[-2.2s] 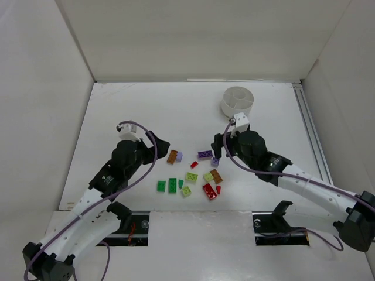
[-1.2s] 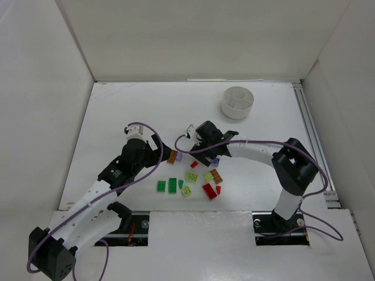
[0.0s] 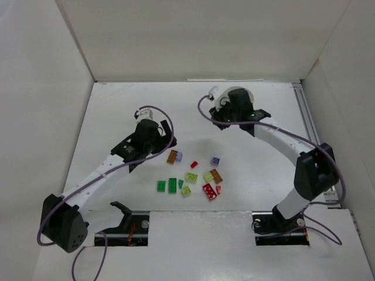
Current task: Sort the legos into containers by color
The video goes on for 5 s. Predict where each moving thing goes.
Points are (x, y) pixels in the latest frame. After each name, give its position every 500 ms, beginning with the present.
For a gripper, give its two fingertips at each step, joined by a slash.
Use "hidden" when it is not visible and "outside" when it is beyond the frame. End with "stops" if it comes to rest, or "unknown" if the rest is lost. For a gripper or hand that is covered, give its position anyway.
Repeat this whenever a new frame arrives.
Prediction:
small lavender brick: (179, 156) (179, 156) (179, 156) (179, 156) (179, 156) (179, 156) (179, 156) (179, 156) hidden hidden (234, 93)
robot's left gripper: (156, 146)/(175, 139) (161, 140)/(181, 136) (162, 141)/(182, 137) (163, 141)/(183, 137) (164, 144)/(184, 140) (174, 153)/(189, 151) (174, 156)/(182, 155) (179, 155)/(183, 155) (214, 97)/(218, 98) (225, 91)/(228, 91) (230, 91)/(233, 91)
robot's right gripper: (213, 123)/(218, 118) (231, 96)/(238, 93) (227, 91)/(234, 89) (225, 90)/(232, 89) (225, 94)/(237, 92) (234, 105)/(246, 101) (239, 114)/(251, 111) (241, 114)/(254, 111) (264, 120)/(282, 121) (275, 125)/(298, 129) (274, 128)/(297, 132)

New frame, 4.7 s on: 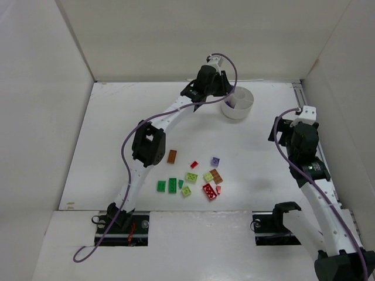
small lavender brick: hidden (234, 93) (231, 103) (231, 103) (230, 103) (230, 103) (230, 103) (230, 103) hidden (230, 103) (230, 103)
square purple brick: (215, 162) (215, 162) (215, 162) (215, 162) (215, 162) hidden hidden hidden hidden hidden (229, 100)
robot's left gripper: (228, 89)/(232, 89) (230, 93)/(233, 92) (225, 95)/(236, 94) (206, 86)/(226, 86) (167, 134)/(186, 131) (159, 138)/(178, 133) (160, 140)/(179, 135) (156, 138)/(174, 131) (148, 133)/(167, 125) stops
robot's right gripper: (275, 127)/(298, 130) (274, 129)/(297, 132) (273, 129)/(295, 132) (229, 141)/(247, 132) (208, 159)/(224, 152) (209, 159)/(222, 155) (213, 160)/(220, 158) (211, 133)/(217, 131) (222, 92)/(228, 90) (227, 91)/(234, 88) (225, 94)/(239, 88)

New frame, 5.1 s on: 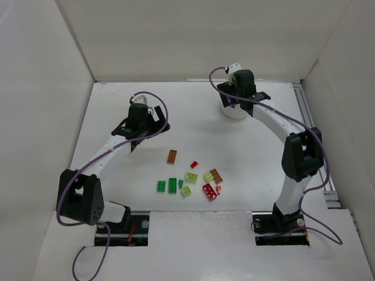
large red brick: (210, 191) (210, 191) (210, 191) (210, 191) (210, 191) (210, 191) (210, 191) (210, 192) (209, 188) (211, 153) (208, 136)
robot's left gripper: (151, 133)/(169, 126) (168, 147)/(188, 145) (192, 166)/(209, 174) (200, 181)/(218, 189) (198, 187)/(218, 188) (198, 189)/(216, 186) (202, 188)/(213, 187) (204, 189)/(214, 187) (206, 184)/(213, 183) (202, 139)/(208, 137) (200, 129)/(206, 126)
robot's right gripper: (226, 98)/(243, 91) (233, 124)/(252, 118) (237, 137)/(256, 132) (241, 144)/(260, 139) (245, 143)/(265, 139) (245, 146)/(265, 141) (245, 146)/(265, 142) (245, 146)/(265, 141) (245, 145)/(265, 140) (226, 153)/(241, 138) (208, 147)/(219, 129)

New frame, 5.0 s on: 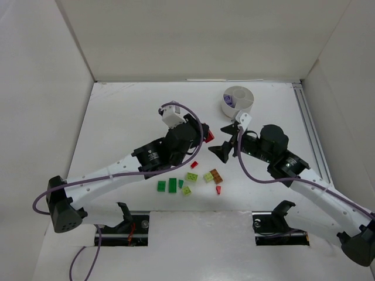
large red brick: (208, 135) (208, 133) (215, 126) (228, 114) (240, 101) (242, 96) (243, 97) (243, 101) stops
robot's left gripper: (200, 129)/(206, 126) (202, 129)/(208, 127) (195, 130)/(211, 124) (170, 117)/(187, 105) (155, 112)/(172, 101) (153, 111)/(170, 103) stops
robot's right gripper: (208, 147)/(219, 129) (203, 138)/(210, 127) (202, 134)/(204, 130) (227, 114)/(231, 112) (243, 102)/(247, 99) (241, 94)/(244, 91) (242, 96)/(245, 93) (241, 100)/(246, 94) (242, 99)/(244, 97) (247, 97)/(248, 96) (250, 96)/(260, 90)

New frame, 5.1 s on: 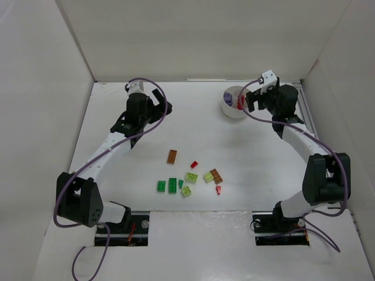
robot's left gripper: (153, 113)/(170, 105) (152, 113)/(170, 105) (152, 113)/(169, 105) (153, 116)/(170, 108) (163, 141)/(181, 136) (176, 155)/(194, 157) (188, 162)/(198, 167) (196, 162)/(198, 163) (216, 132)/(218, 133) (238, 95)/(241, 96) (241, 94)/(245, 95)
robot's right gripper: (245, 98)/(263, 88) (239, 107)/(255, 99) (240, 106)/(257, 98) (240, 105)/(258, 96) (238, 126)/(254, 120) (234, 142)/(249, 135) (238, 148)/(252, 142) (239, 147)/(254, 141) (256, 139)/(278, 139) (276, 136)/(299, 142) (276, 138)/(298, 144)

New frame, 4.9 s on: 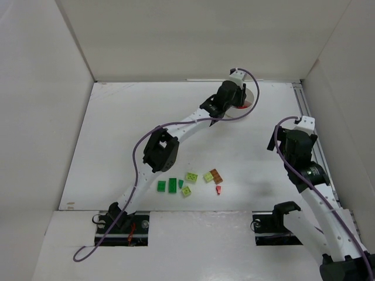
small red wedge piece: (219, 190) (219, 190) (219, 190) hidden hidden hidden hidden hidden hidden (243, 106) (243, 106)
robot's left gripper: (241, 94)/(245, 95) (234, 90)/(252, 95) (201, 88)/(223, 93) (174, 132)/(195, 133) (165, 134)/(186, 133) (160, 134)/(181, 131) (156, 141)/(175, 136) (155, 148)/(174, 143) (159, 151)/(177, 150) (166, 155)/(176, 155) (173, 152)/(178, 153)
robot's right gripper: (275, 138)/(298, 144) (268, 138)/(290, 141) (220, 164)/(236, 155) (212, 188)/(222, 182) (217, 188)/(222, 187) (218, 163)/(222, 162) (244, 100)/(248, 100) (238, 98)/(244, 97) (238, 99)/(247, 98) (247, 105)/(257, 104) (246, 112)/(257, 111)

